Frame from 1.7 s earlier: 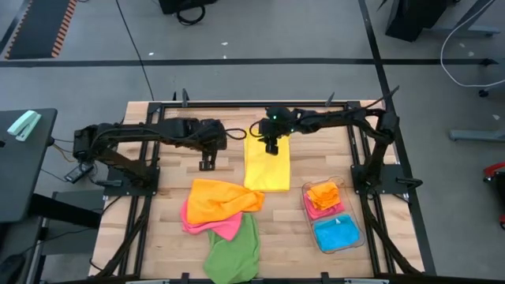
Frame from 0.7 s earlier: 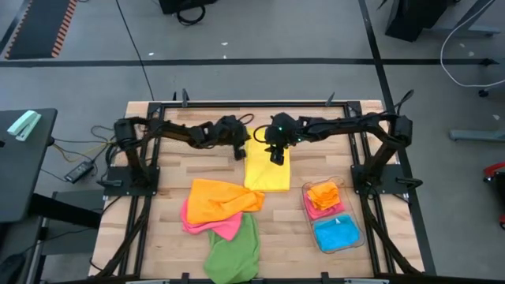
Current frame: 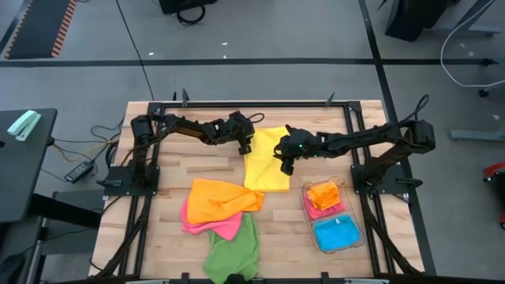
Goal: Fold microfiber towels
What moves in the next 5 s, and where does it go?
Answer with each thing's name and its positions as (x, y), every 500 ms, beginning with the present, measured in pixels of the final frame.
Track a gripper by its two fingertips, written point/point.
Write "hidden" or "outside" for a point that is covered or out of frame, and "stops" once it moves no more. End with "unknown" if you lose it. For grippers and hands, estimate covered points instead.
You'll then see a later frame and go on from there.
robot's left gripper: (251, 128)/(254, 137) (253, 130)/(254, 133) (254, 128)/(254, 129) (246, 124)/(247, 126) (248, 126)/(250, 132) (249, 156)/(247, 164) (246, 147)/(246, 155) (247, 142)/(247, 149) (241, 145)/(241, 150) (241, 145)/(241, 150) (241, 134)/(242, 138)
robot's right gripper: (273, 156)/(275, 149) (274, 156)/(275, 149) (274, 156)/(276, 149) (273, 156)/(275, 149) (274, 159)/(275, 152) (273, 167)/(274, 160) (276, 147)/(280, 141) (279, 129)/(287, 123) (274, 129)/(283, 124) (274, 131)/(279, 127) (273, 133)/(274, 133)

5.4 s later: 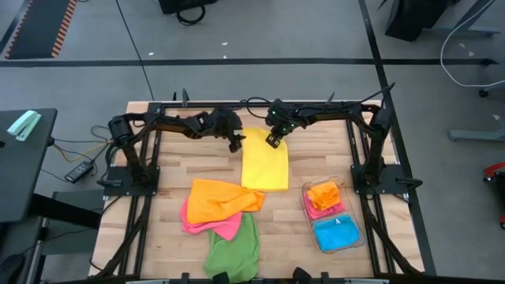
yellow microfiber towel: (264, 159) (265, 160) (265, 161) (265, 162) (265, 162) (265, 162) (265, 163) (265, 164) (266, 165) (261, 154) (251, 115)
robot's left gripper: (243, 129)/(246, 137) (242, 124)/(246, 132) (243, 126)/(246, 133) (242, 129)/(244, 135) (241, 127)/(244, 137) (243, 128)/(245, 138) (244, 130)/(246, 140) (244, 133)/(245, 141) (246, 141)/(246, 141) (242, 129)/(242, 130) (237, 88)/(237, 89)
robot's right gripper: (272, 135)/(272, 135) (272, 137)/(272, 137) (270, 141)/(270, 140) (269, 140)/(269, 139) (269, 138)/(269, 138) (266, 138)/(266, 138) (265, 147)/(265, 146) (264, 150)/(264, 149) (264, 151)/(264, 150) (269, 129)/(269, 129) (268, 82)/(269, 81)

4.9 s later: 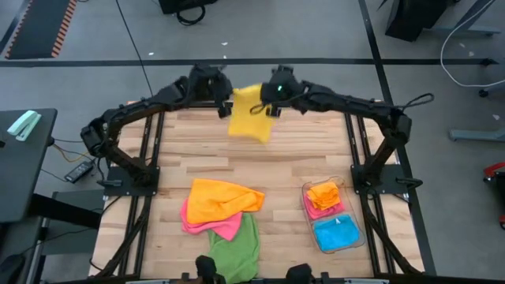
yellow microfiber towel: (251, 113) (251, 122) (253, 153) (253, 156) (253, 158) (252, 157) stops
robot's left gripper: (238, 93)/(238, 94) (237, 130)/(237, 131) (236, 172)/(236, 173) (236, 184)/(236, 186) (235, 162)/(235, 164) (232, 154)/(232, 155) (231, 149)/(231, 150) (231, 148)/(231, 149) (229, 145)/(230, 151) (231, 141)/(233, 150) (238, 145)/(239, 152)
robot's right gripper: (267, 89)/(267, 88) (269, 128)/(269, 127) (269, 172)/(269, 172) (269, 180)/(269, 179) (270, 156)/(269, 156) (265, 146)/(264, 146) (263, 140)/(263, 140) (264, 140)/(264, 138) (266, 136)/(267, 128) (257, 151)/(256, 143) (258, 162)/(257, 153)

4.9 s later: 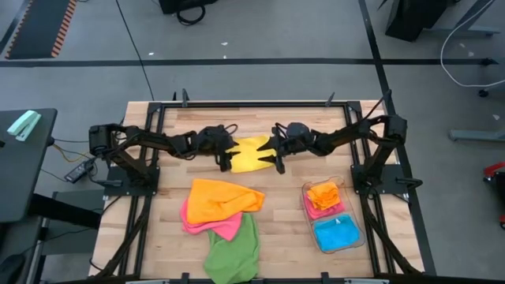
robot's right gripper: (258, 159)/(257, 150) (256, 162)/(255, 153) (257, 159)/(257, 151) (258, 160)/(258, 152) (260, 158)/(260, 150) (258, 150)/(259, 142) (258, 141)/(260, 135) (258, 137)/(259, 132) (245, 155)/(246, 150) (258, 158)/(258, 153) (269, 154)/(270, 149)

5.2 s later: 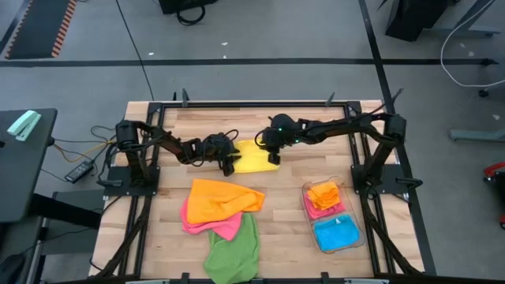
robot's right gripper: (261, 149)/(261, 144) (258, 146)/(259, 141) (273, 138)/(274, 133) (262, 161)/(261, 156) (267, 169)/(266, 159) (262, 162)/(265, 153) (257, 165)/(260, 156) (266, 163)/(268, 154) (268, 149)/(267, 139) (245, 152)/(249, 144) (249, 167)/(250, 158)

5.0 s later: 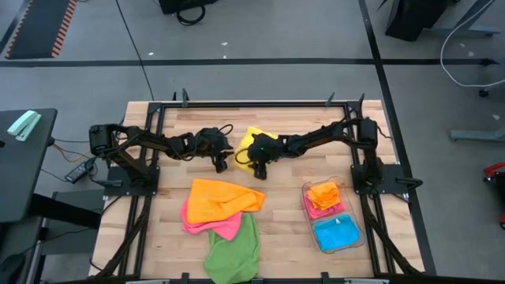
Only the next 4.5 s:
yellow microfiber towel: (256, 150) (260, 147) (261, 147) (261, 147) (261, 147) (261, 147) (260, 158) (260, 164) stops
robot's left gripper: (234, 149)/(235, 153) (234, 150)/(235, 154) (237, 153)/(238, 157) (236, 154)/(236, 158) (235, 154)/(236, 158) (235, 154)/(236, 158) (235, 154)/(236, 158) (242, 157)/(243, 161) (248, 168)/(248, 171) (249, 169)/(249, 173)
robot's right gripper: (249, 167)/(250, 158) (259, 164)/(257, 155) (253, 169)/(252, 159) (256, 168)/(255, 158) (258, 169)/(257, 159) (260, 165)/(260, 159) (258, 173)/(258, 172) (260, 182)/(260, 181) (260, 180)/(260, 180) (257, 177)/(257, 177)

